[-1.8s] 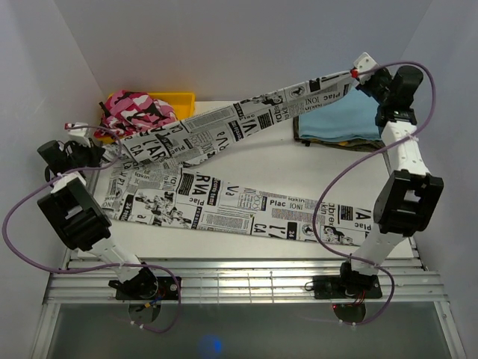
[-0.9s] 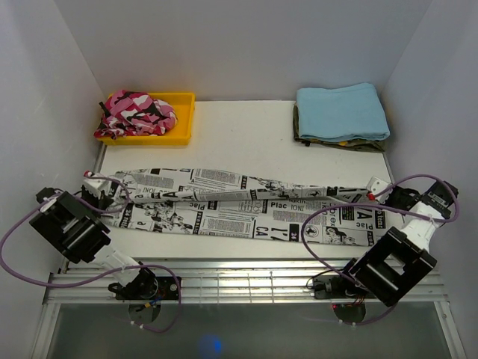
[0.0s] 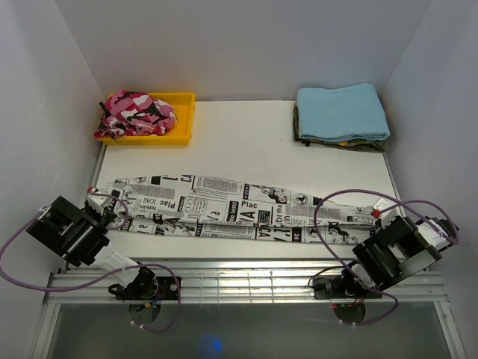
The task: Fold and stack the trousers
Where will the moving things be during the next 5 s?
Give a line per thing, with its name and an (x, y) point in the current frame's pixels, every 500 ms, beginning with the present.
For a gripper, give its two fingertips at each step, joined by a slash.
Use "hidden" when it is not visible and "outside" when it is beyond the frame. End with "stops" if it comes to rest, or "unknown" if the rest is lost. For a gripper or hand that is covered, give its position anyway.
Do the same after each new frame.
newspaper-print trousers: (232, 211) (232, 212) (232, 212) (233, 203) (234, 194) stops
robot's left gripper: (115, 215)/(115, 215) (96, 206)/(108, 218) (119, 195)/(130, 209) (138, 204)/(147, 209) (129, 179)/(137, 188) (124, 192)/(127, 200) (123, 191)/(127, 200) (119, 189)/(123, 198) (120, 189)/(123, 200) (120, 189)/(124, 200) (121, 193)/(122, 196)
robot's right gripper: (378, 226)/(378, 226) (384, 233)/(401, 215) (365, 206)/(373, 189) (352, 210)/(361, 203) (341, 173)/(348, 162) (260, 202)/(260, 193) (254, 211)/(253, 203) (253, 205)/(253, 203) (255, 209)/(254, 203) (252, 207)/(252, 205) (252, 206)/(252, 206)

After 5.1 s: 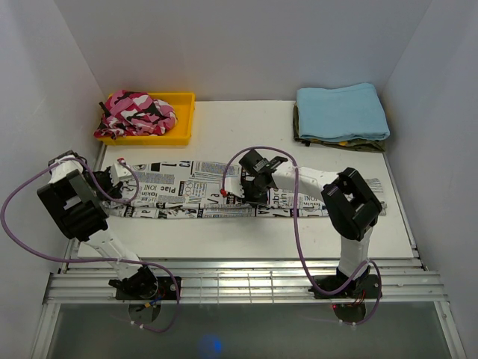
robot's left gripper: (121, 193)/(122, 196) (122, 193)/(124, 201) (125, 192)/(127, 200) (125, 195)/(126, 204) (128, 202)/(128, 204) (120, 181)/(120, 181) (110, 180)/(110, 180) (121, 217)/(121, 217) (106, 188)/(106, 188) (116, 219)/(116, 219) (116, 219)/(116, 219)
robot's right gripper: (252, 206)/(252, 206) (253, 200)/(253, 200) (253, 199)/(253, 199) (253, 198)/(253, 198) (253, 198)/(253, 198) (251, 188)/(251, 188) (252, 188)/(252, 188) (258, 207)/(258, 207) (267, 201)/(267, 201) (273, 200)/(273, 199) (236, 199)/(236, 193)

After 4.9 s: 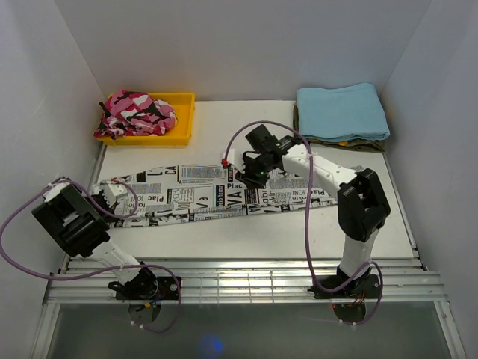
robot's left gripper: (116, 219)/(116, 219) (116, 219)/(116, 219) (116, 219)/(116, 219) (116, 219)/(116, 219) (116, 219)/(116, 219) (116, 218)/(116, 218) (110, 218)/(110, 218) (108, 222)/(108, 222) (98, 208)/(106, 223) (147, 177)/(153, 191) (171, 195)/(178, 204)
robot's right gripper: (248, 190)/(249, 184) (237, 211)/(236, 204) (237, 202)/(237, 202) (240, 203)/(240, 203) (239, 196)/(239, 196) (244, 211)/(244, 211) (241, 210)/(241, 210) (239, 209)/(239, 209) (248, 211)/(248, 191) (342, 166)/(352, 162) (361, 178)/(370, 178)

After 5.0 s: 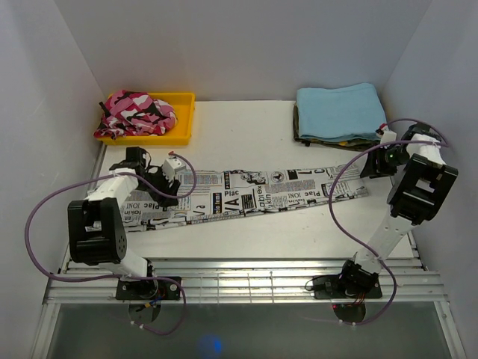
newspaper-print trousers: (223, 195) (223, 195) (224, 195) (230, 199) (237, 202) stops
robot's left gripper: (171, 194)/(178, 203) (171, 199)/(178, 207) (170, 198)/(178, 207) (170, 198)/(178, 208) (155, 187)/(170, 197) (164, 195)/(172, 207) (167, 219)/(170, 227) stops
robot's right gripper: (361, 176)/(369, 177) (361, 182)/(368, 183) (363, 189)/(364, 189) (369, 201)/(369, 201) (362, 190)/(380, 187) (245, 138)/(255, 131) (197, 162)/(205, 163) (194, 174)/(201, 179) (182, 176)/(189, 183) (177, 164)/(184, 171) (179, 159)/(186, 166)

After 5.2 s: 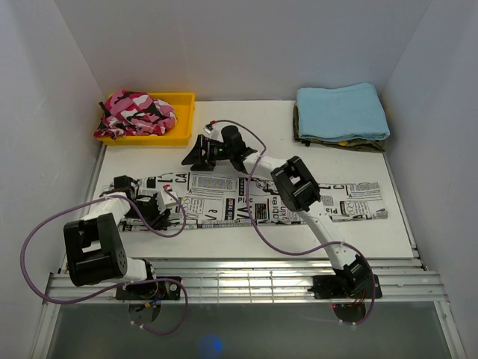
robot's right gripper: (182, 163)/(190, 168) (189, 166)/(197, 166) (195, 175)/(202, 173) (203, 175)/(206, 175) (199, 175)/(202, 176) (195, 183)/(199, 185) (189, 185)/(196, 186) (188, 186)/(195, 186) (176, 187)/(184, 189) (174, 177)/(181, 181) (225, 147)/(236, 147)

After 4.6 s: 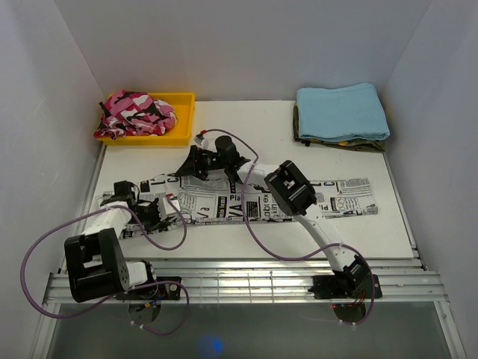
newspaper-print trousers: (230, 201) (230, 201) (230, 201) (236, 191) (236, 189) (236, 188) (249, 188) (244, 187) (229, 186) (221, 186) (218, 185)
robot's left gripper: (167, 220)/(168, 224) (159, 218)/(163, 230) (152, 190)/(163, 196) (158, 179)/(168, 177) (162, 170)/(174, 171) (158, 164)/(171, 167) (150, 168)/(164, 169) (147, 181)/(161, 182) (148, 187)/(163, 187) (150, 192)/(164, 192) (158, 184)/(171, 186)
robot's right gripper: (176, 175)/(182, 179) (237, 141)/(247, 141) (307, 173)/(316, 172) (340, 184)/(352, 184) (372, 187)/(391, 189) (365, 198)/(375, 200) (386, 191)/(386, 191) (353, 165)/(354, 165) (264, 160)/(264, 160) (228, 181)/(229, 181) (235, 169)/(246, 168)

